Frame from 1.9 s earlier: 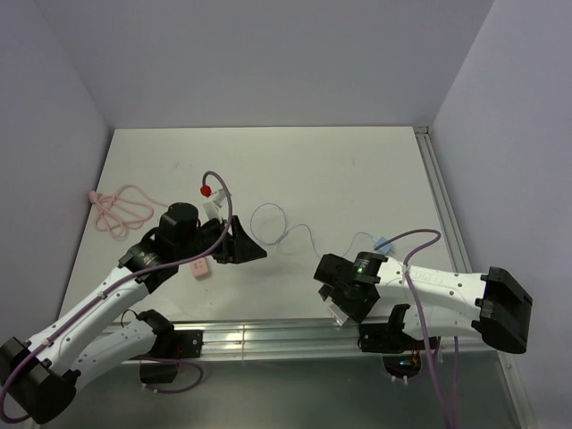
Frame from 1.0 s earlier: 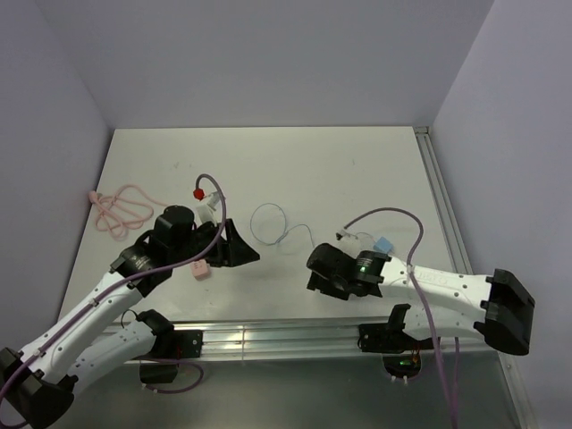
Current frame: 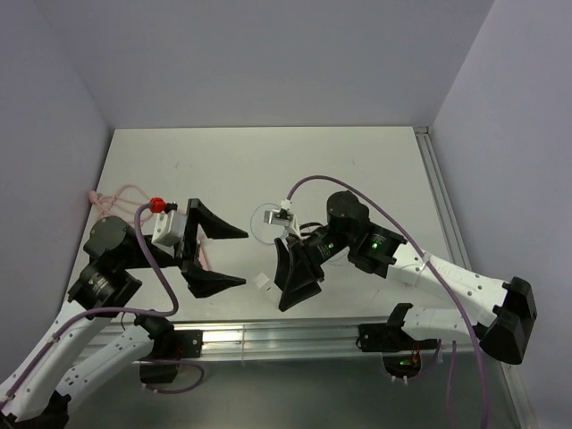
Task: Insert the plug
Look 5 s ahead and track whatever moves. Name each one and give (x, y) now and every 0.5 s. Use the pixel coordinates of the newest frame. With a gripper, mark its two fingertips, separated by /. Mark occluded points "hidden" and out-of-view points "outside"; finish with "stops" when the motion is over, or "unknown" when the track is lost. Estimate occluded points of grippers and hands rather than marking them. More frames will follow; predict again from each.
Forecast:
white plug adapter: (267, 287) (263, 281) (260, 274) (256, 268) (252, 269) (252, 271) (254, 270) (256, 261) (256, 244) (254, 241) (251, 241)
robot's left gripper: (248, 235)/(246, 278) (256, 243)/(247, 280) (256, 252)/(247, 283) (259, 255)/(248, 287) (263, 263)/(255, 283) (261, 272)/(253, 286) (259, 266)/(254, 281) (262, 261)/(260, 272) (255, 239)/(257, 246) (253, 237)/(255, 244) (251, 238)/(252, 245)
robot's right gripper: (279, 306)/(271, 299) (262, 296)/(261, 295) (261, 282)/(263, 286) (262, 281)/(264, 285) (261, 282)/(263, 287) (263, 287)/(263, 292) (262, 281)/(262, 286) (256, 260)/(257, 263) (272, 244)/(279, 236) (269, 246)/(272, 236) (256, 252)/(257, 243)

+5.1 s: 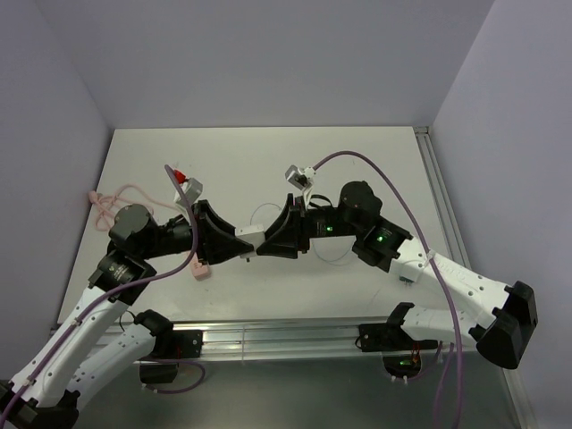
white plug adapter: (250, 240) (250, 242) (257, 249) (260, 253) (253, 263) (254, 262) (252, 264) (251, 265) (241, 261) (204, 256) (198, 255)
robot's left gripper: (251, 237)/(252, 244) (242, 228)/(249, 241) (233, 214)/(249, 214) (239, 247)/(258, 246) (247, 258)/(266, 252) (246, 264)/(265, 257) (248, 267)/(266, 260) (249, 269)/(264, 264) (236, 265)/(253, 259) (193, 260)/(212, 253) (185, 259)/(204, 252)
robot's right gripper: (256, 250)/(256, 242) (255, 250)/(256, 243) (265, 256)/(268, 247) (265, 259)/(269, 250) (261, 271)/(265, 261) (262, 269)/(266, 259) (261, 271)/(265, 260) (260, 273)/(263, 263) (263, 266)/(281, 236) (293, 268)/(313, 244) (287, 272)/(306, 248)

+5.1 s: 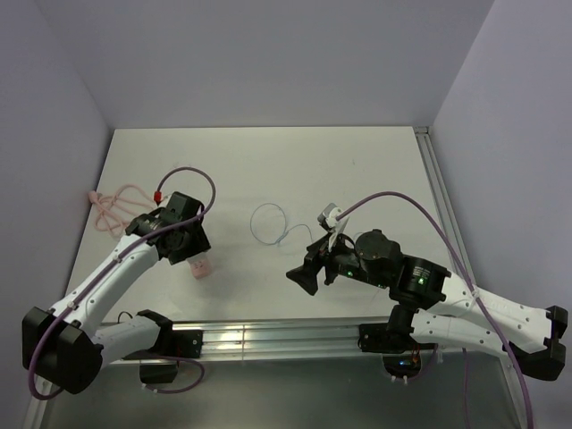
white plug adapter: (198, 256) (197, 256) (198, 256) (200, 256) (198, 257) (189, 266) (183, 273) (187, 274) (192, 266) (198, 256) (208, 252)
robot's left gripper: (186, 257)/(204, 249) (186, 260)/(204, 251) (189, 260)/(206, 251) (192, 259)/(208, 249) (191, 260)/(207, 249) (179, 270)/(195, 258) (171, 279)/(186, 265) (176, 281)/(191, 267) (188, 274)/(203, 261) (190, 257)/(206, 245) (197, 257)/(214, 248)

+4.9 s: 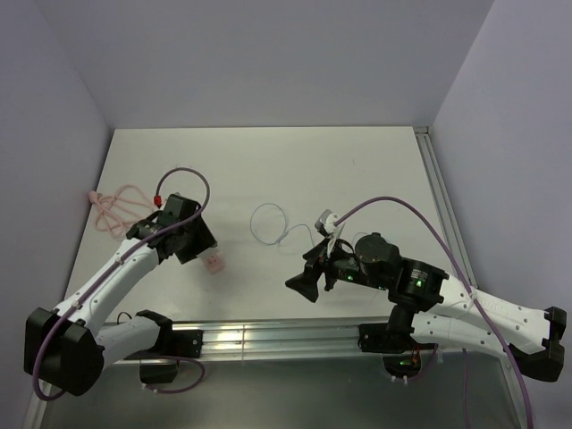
robot's left gripper: (198, 254)/(214, 244) (198, 258)/(215, 248) (200, 257)/(216, 247) (200, 259)/(216, 247) (200, 263)/(216, 252) (203, 265)/(220, 255) (205, 265)/(222, 255) (206, 266)/(223, 255) (196, 278)/(222, 261) (193, 232)/(219, 219) (211, 235)/(235, 230)
robot's right gripper: (286, 281)/(302, 257) (285, 282)/(301, 258) (285, 282)/(301, 257) (285, 282)/(301, 257) (285, 282)/(301, 257) (285, 282)/(301, 257) (285, 282)/(301, 257) (285, 282)/(301, 257) (282, 278)/(301, 256) (331, 212)/(359, 221) (371, 232)/(394, 247)

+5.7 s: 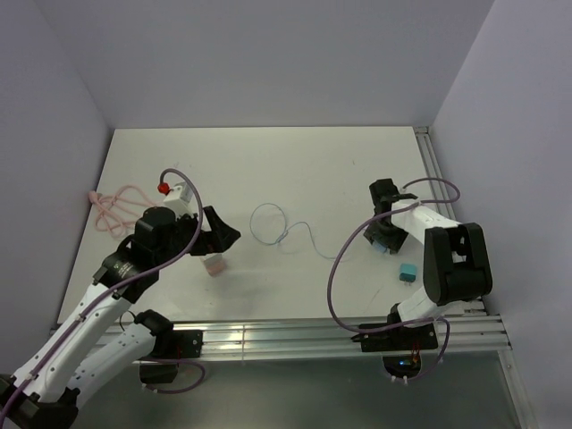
light blue charger with cable: (382, 245) (352, 218) (292, 224) (284, 236) (264, 247) (253, 255) (249, 240) (246, 215) (239, 195) hidden hidden
robot's left gripper: (213, 235)/(238, 233) (232, 222)/(252, 225) (240, 197)/(257, 204) (251, 211)/(254, 241) (259, 224)/(251, 266) (262, 247)/(245, 285) (259, 258)/(255, 269) (244, 211)/(247, 222) (240, 193)/(246, 202) (248, 203)/(253, 212) (246, 204)/(251, 213)
robot's right gripper: (374, 243)/(391, 252) (343, 206)/(360, 211) (290, 233)/(293, 223) (289, 247)/(282, 236) (264, 258)/(257, 255) (259, 266)/(252, 263) (256, 266)/(250, 263) (275, 204)/(297, 204) (275, 196)/(293, 195) (232, 202)/(256, 197) (233, 208)/(254, 204)

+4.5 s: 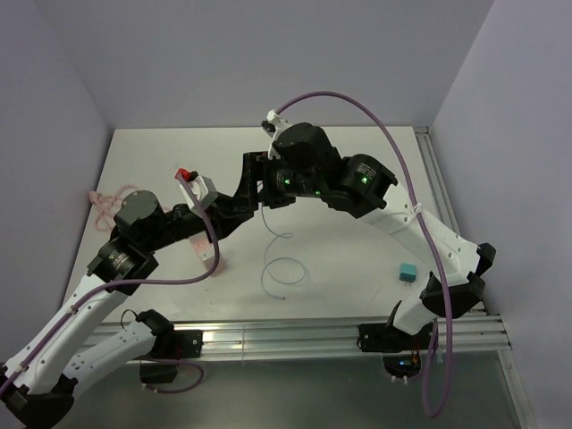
robot's left gripper: (248, 203)/(252, 212) (246, 203)/(251, 213) (244, 206)/(249, 215) (169, 190)/(203, 200) (131, 207)/(166, 194) (117, 214)/(151, 196) stops
robot's right gripper: (232, 202)/(256, 198) (233, 207)/(254, 204) (231, 212)/(247, 209) (224, 209)/(241, 205) (188, 228)/(203, 220) (186, 229)/(200, 222) (191, 237)/(204, 230) (189, 241)/(203, 234) stops

